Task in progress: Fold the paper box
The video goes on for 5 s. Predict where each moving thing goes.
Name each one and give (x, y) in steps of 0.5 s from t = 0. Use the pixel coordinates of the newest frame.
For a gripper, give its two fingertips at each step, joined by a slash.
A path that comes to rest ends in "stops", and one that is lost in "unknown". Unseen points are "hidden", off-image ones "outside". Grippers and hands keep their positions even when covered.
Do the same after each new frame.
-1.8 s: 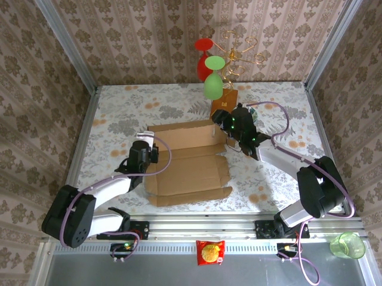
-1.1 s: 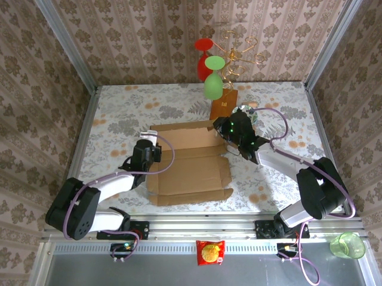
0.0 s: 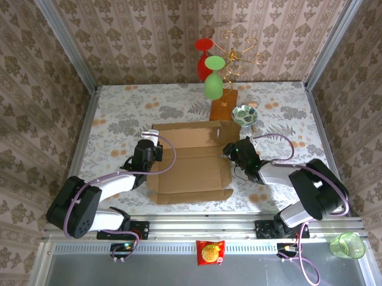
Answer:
robot's right gripper: (227, 147)/(233, 153) (221, 144)/(226, 149) (213, 143)/(218, 147) (210, 144)/(217, 148) (245, 124)/(250, 127) (239, 128)/(244, 130) (228, 130)/(233, 132) (225, 134)/(230, 134) (220, 138)/(225, 137) (216, 138)/(222, 135) (213, 134)/(218, 132)

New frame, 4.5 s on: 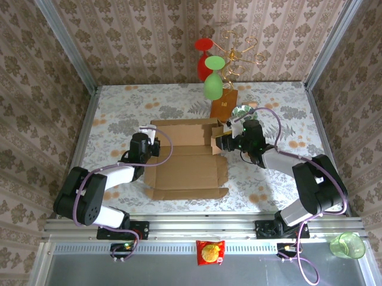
robot's right gripper: (216, 138)/(222, 135) (213, 135)/(218, 132) (212, 130)/(216, 129) (214, 129)/(214, 128) (218, 132)/(218, 132) (221, 136)/(221, 136) (220, 133)/(223, 133) (219, 133)/(227, 132) (223, 132)/(224, 132) stops

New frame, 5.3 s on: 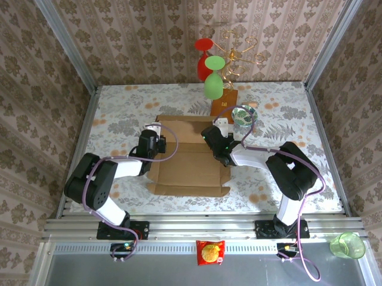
robot's left gripper: (159, 135)/(159, 135) (152, 131)/(161, 131) (154, 127)/(160, 127) (160, 127)/(162, 127) (138, 123)/(149, 120) (146, 120)/(155, 113) (152, 122)/(160, 116) (155, 121)/(159, 118) (157, 119)/(158, 118) (145, 119)/(152, 113) (155, 167)/(164, 163)
robot's right gripper: (222, 134)/(223, 134) (223, 134)/(224, 134) (223, 134)/(224, 134) (223, 134)/(224, 134) (223, 134)/(224, 134) (223, 134)/(224, 134) (223, 134)/(224, 134) (223, 134)/(224, 134) (223, 134)/(224, 134) (225, 136)/(226, 136) (226, 141)/(227, 141)

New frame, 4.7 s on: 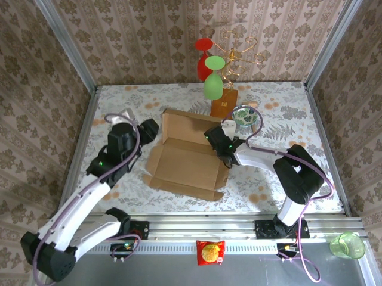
brown cardboard box: (189, 155) (188, 152) (186, 149) (185, 146) (185, 146) (179, 144) (175, 140) (176, 140) (178, 158) (179, 152) (181, 149)
robot's left gripper: (146, 126)/(154, 121) (155, 179)/(165, 173) (160, 179)/(168, 172) (154, 176)/(162, 168) (156, 175)/(163, 167) (158, 165)/(158, 165) (134, 149)/(134, 149) (143, 123)/(143, 123) (164, 123)/(164, 123) (171, 119)/(171, 120) (175, 118)/(175, 119)
robot's right gripper: (226, 138)/(227, 138) (227, 142)/(228, 142) (229, 142)/(230, 142) (228, 142)/(229, 142) (228, 142)/(229, 143) (223, 142)/(231, 146) (218, 139)/(232, 145) (215, 136)/(227, 135) (207, 125)/(220, 114) (204, 121)/(215, 109) (207, 118)/(207, 118)

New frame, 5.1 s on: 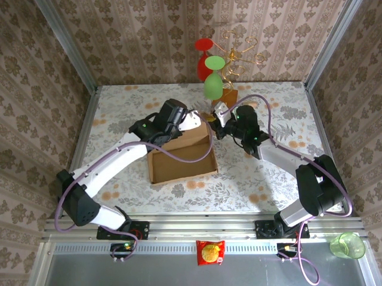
brown cardboard box: (181, 149) (185, 149) (188, 149) (188, 149) (189, 148) (186, 147) (184, 148) (183, 150) (182, 152) (178, 146) (180, 147)
robot's left gripper: (175, 113)/(177, 123) (124, 123)/(142, 130) (129, 131)/(144, 133) (143, 128)/(152, 130) (153, 129)/(156, 130) (153, 127)/(154, 127) (151, 128)/(151, 128) (148, 134)/(149, 134) (149, 139)/(150, 139) (143, 130)/(143, 130) (145, 134)/(146, 134)
robot's right gripper: (208, 119)/(208, 118) (218, 121)/(218, 121) (221, 122)/(221, 122) (220, 121)/(221, 121) (220, 121)/(220, 121) (219, 124)/(220, 124) (215, 125)/(216, 124) (213, 128)/(213, 128) (214, 131)/(214, 131) (207, 122)/(207, 122) (206, 123)/(207, 123)

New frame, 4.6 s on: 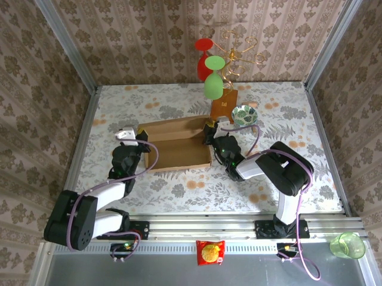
brown cardboard box: (177, 144) (181, 147) (184, 150) (187, 153) (190, 155) stops
robot's left gripper: (143, 128)/(143, 128) (146, 136)/(146, 136) (151, 140)/(151, 140) (154, 142)/(155, 142) (156, 140)/(157, 140) (157, 140)/(157, 140) (157, 140)/(157, 140) (157, 140)/(158, 140) (152, 144)/(159, 144) (131, 145)/(138, 142) (137, 146)/(144, 137)
robot's right gripper: (207, 121)/(207, 121) (205, 125)/(207, 125) (207, 132)/(211, 132) (207, 139)/(216, 139) (209, 142)/(219, 144) (215, 136)/(223, 142) (210, 136)/(214, 144) (213, 135)/(213, 136) stops

